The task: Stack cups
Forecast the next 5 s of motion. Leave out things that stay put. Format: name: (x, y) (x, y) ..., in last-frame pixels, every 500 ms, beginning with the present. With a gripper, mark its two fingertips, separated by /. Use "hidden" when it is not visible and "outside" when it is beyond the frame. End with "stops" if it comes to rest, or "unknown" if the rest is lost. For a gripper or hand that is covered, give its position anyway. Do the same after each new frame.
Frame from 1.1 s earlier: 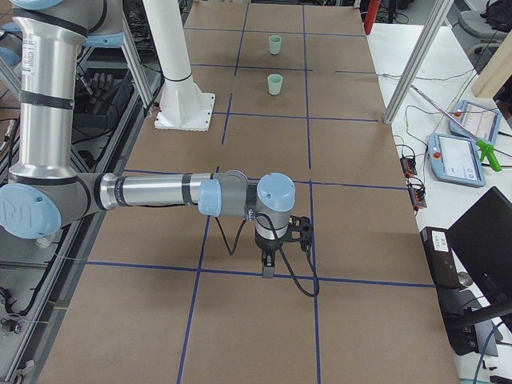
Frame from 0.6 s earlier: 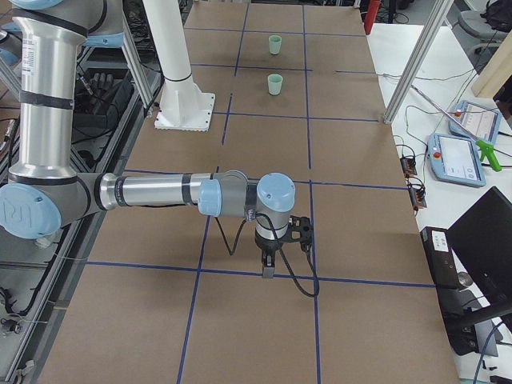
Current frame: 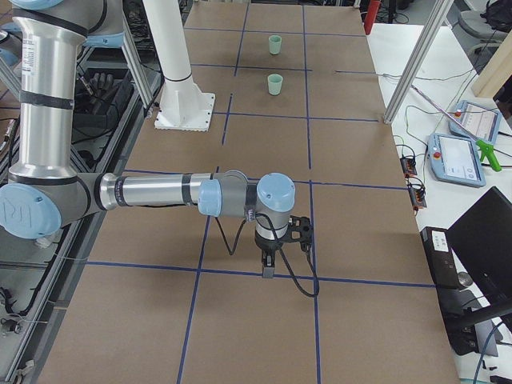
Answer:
pale green cup: (275, 45) (275, 45) (275, 45) (275, 45) (275, 45) (275, 44) (276, 45) (281, 50) (286, 55) (284, 63) (279, 70)
right gripper: outside outside outside (278, 37)/(278, 33) (277, 37)/(277, 34) (276, 37)/(276, 35) (276, 38)/(276, 37) (280, 43)/(280, 41) (285, 47)/(285, 46) (282, 55)/(282, 53) (278, 60)/(277, 58)

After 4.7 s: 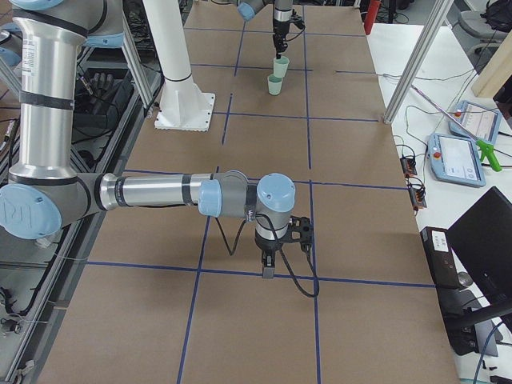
pale green cup: (281, 66) (277, 73) (274, 80) stops
right gripper: (278, 59)/(278, 58) (277, 61)/(276, 58) (276, 63)/(274, 58) (283, 50)/(282, 46) (290, 37)/(290, 33) outside outside outside outside outside outside

